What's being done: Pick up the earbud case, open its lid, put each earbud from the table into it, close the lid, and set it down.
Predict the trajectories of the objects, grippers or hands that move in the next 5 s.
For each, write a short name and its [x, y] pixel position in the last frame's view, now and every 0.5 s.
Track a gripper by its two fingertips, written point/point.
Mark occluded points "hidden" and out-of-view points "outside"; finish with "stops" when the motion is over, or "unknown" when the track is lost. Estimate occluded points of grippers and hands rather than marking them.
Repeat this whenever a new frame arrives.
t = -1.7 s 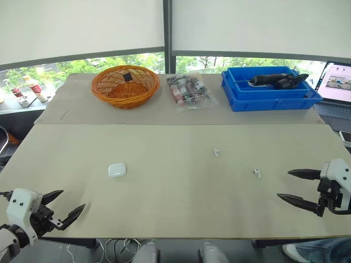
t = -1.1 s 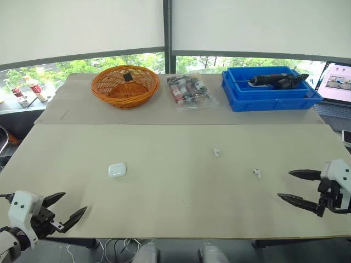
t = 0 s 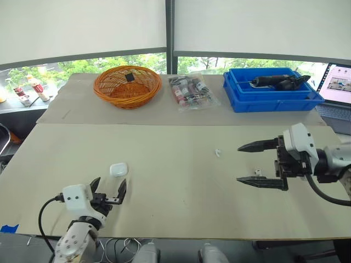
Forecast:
white earbud case: [117, 170] [119, 169] [121, 168] [132, 169] [155, 174] [179, 178] [184, 178] [185, 176] [187, 176] [191, 177] [194, 178]
left gripper: [100, 177]/[126, 179] [105, 174]/[129, 175] [110, 171]/[132, 171] [123, 169]/[143, 173] [150, 168]/[163, 181] [177, 168]/[183, 189] [182, 165]/[188, 189] [182, 162]/[188, 189] [183, 161]/[188, 188] [186, 166]/[191, 186] [190, 171]/[195, 185]
right gripper: [237, 150]/[236, 179] [231, 149]/[231, 179] [224, 148]/[226, 179] [216, 152]/[217, 180] [207, 163]/[204, 183] [198, 173]/[190, 186] [195, 176]/[187, 186] [193, 176]/[186, 185] [192, 176]/[186, 184] [195, 175]/[191, 184] [199, 173]/[197, 185]

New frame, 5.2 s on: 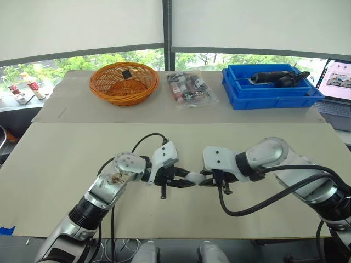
white earbud case: [195, 179] [190, 184] [192, 186] [187, 184] [173, 163] [155, 149] [153, 147] [156, 147] [155, 149] [156, 150] [156, 157]
white earbud: hidden [217, 152] [217, 152] hidden [217, 152] [217, 152] [217, 152] [217, 152] [215, 155] [218, 158] [252, 212]
left gripper: [191, 174]/[196, 184] [186, 180]/[191, 191] [188, 183]/[194, 194] [183, 182]/[189, 193] [169, 165]/[177, 172] [152, 152]/[161, 156] [150, 151]/[159, 155] [153, 150]/[162, 154] [152, 152]/[161, 156] [154, 153]/[162, 157] [154, 161]/[162, 164]
right gripper: [200, 173]/[199, 185] [209, 168]/[211, 190] [195, 164]/[196, 188] [195, 161]/[194, 184] [217, 157]/[213, 180] [272, 181]/[259, 199] [263, 170]/[245, 187] [229, 150]/[208, 158] [213, 152]/[205, 153] [217, 156]/[211, 157] [246, 209]/[248, 217]

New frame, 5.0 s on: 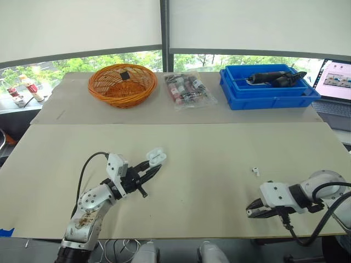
white earbud case: [156, 157] [156, 161] [157, 161] [158, 162] [161, 163] [163, 160] [167, 149] [171, 139] [174, 134] stops
white earbud: [252, 212] [250, 208] [254, 211] [254, 211] hidden hidden hidden [195, 149] [172, 130] [171, 135] [171, 139]
left gripper: [154, 161]/[162, 164] [153, 164]/[162, 168] [153, 164]/[162, 168] [155, 165]/[163, 169] [158, 166]/[166, 170] [159, 164]/[168, 168] [163, 153]/[172, 156] [168, 143]/[177, 146] [172, 138]/[181, 142] [171, 139]/[180, 144] [171, 140]/[180, 146]
right gripper: [246, 209]/[248, 217] [243, 205]/[247, 214] [247, 201]/[254, 219] [254, 194]/[260, 212] [252, 202]/[255, 216] [245, 202]/[247, 209] [220, 174]/[219, 181] [194, 147]/[192, 153] [176, 127]/[170, 131] [175, 131]/[169, 134] [174, 133]/[169, 138]

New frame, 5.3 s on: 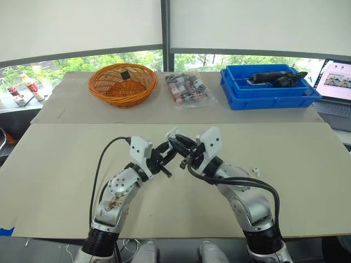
white earbud case: [175, 138] [174, 137] [172, 135] [168, 137] [161, 141] [163, 142] [165, 142] [165, 146] [165, 150] stops
white earbud: [171, 141] [170, 140] [170, 139] [166, 141] [159, 145] [161, 145] [163, 146] [163, 149] [163, 153] stops
white earbud: [258, 173] hidden hidden hidden [258, 173] [258, 173] [258, 173] [264, 191] [269, 208] [284, 214] [288, 215]
left gripper: [172, 141]/[180, 147] [170, 140]/[179, 145] [169, 139]/[178, 142] [164, 141]/[174, 144] [157, 145]/[167, 148] [160, 145]/[168, 148] [162, 146]/[171, 149] [162, 149]/[170, 153] [161, 153]/[170, 156] stops
right gripper: [174, 135]/[168, 139] [188, 137]/[181, 144] [203, 140]/[193, 149] [245, 161]/[231, 173] [306, 195]/[285, 210] [273, 165]/[251, 175] [263, 167]/[244, 170] [263, 186]/[255, 191] [263, 205]/[266, 212] [277, 210]/[283, 220] [273, 204]/[288, 225]

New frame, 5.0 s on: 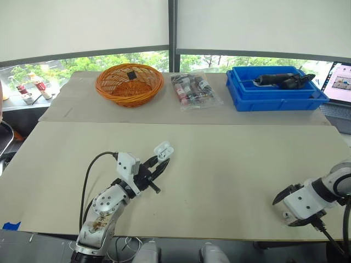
white earbud case: [164, 152] [167, 152] [168, 152] [168, 152] [169, 150] [173, 145] [176, 143] [177, 144] [178, 146] [183, 152] [195, 164]
white earbud: [162, 155] [165, 155] [166, 155] [166, 155] [167, 153] [171, 149] [173, 146] [174, 148] [175, 149] [180, 155] [191, 166]
white earbud: [288, 215] [288, 215] [288, 215] hidden hidden hidden [187, 135] [185, 140] [184, 144] [188, 152] [200, 165]
left gripper: [161, 155]/[170, 158] [163, 155]/[173, 158] [165, 155]/[174, 158] [164, 155]/[174, 158] [166, 153]/[175, 157] [169, 148]/[179, 152] [172, 146]/[182, 150] [173, 147]/[183, 152] [175, 149]/[184, 154] [180, 154]/[189, 160] [191, 164]/[199, 172]
right gripper: [273, 204]/[288, 225] [279, 200]/[289, 221] [281, 205]/[286, 222] [281, 210]/[284, 223] [263, 197]/[263, 205] [215, 154]/[213, 161] [186, 130]/[183, 137] [185, 134]/[182, 141] [183, 137]/[181, 145] [187, 143]/[184, 150] [197, 154]/[195, 159]

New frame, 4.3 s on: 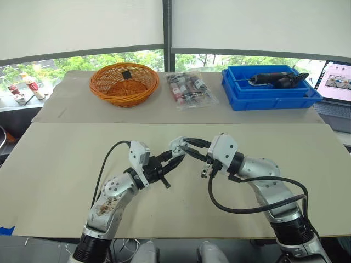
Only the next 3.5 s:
white earbud case: [179, 147] [190, 159] [202, 171] [211, 180] [212, 180] [210, 179] [205, 175] [200, 172]
white earbud: [176, 150] [187, 161] [198, 172] [206, 181] [207, 181] [207, 181] hidden hidden
white earbud: [183, 147] [195, 160] [207, 173] [216, 183] [217, 183] [217, 182] hidden hidden
left gripper: [175, 150]/[185, 155] [186, 160]/[195, 167] [197, 170]/[205, 180] [206, 178]/[212, 190] [206, 178]/[213, 190] [205, 177]/[212, 188] [201, 174]/[208, 183] [197, 172]/[206, 180]
right gripper: [183, 139]/[180, 147] [193, 150]/[191, 156] [204, 160]/[202, 164] [212, 168]/[211, 171] [213, 165]/[211, 168] [217, 169]/[215, 171] [225, 175]/[223, 178] [226, 179]/[224, 182]

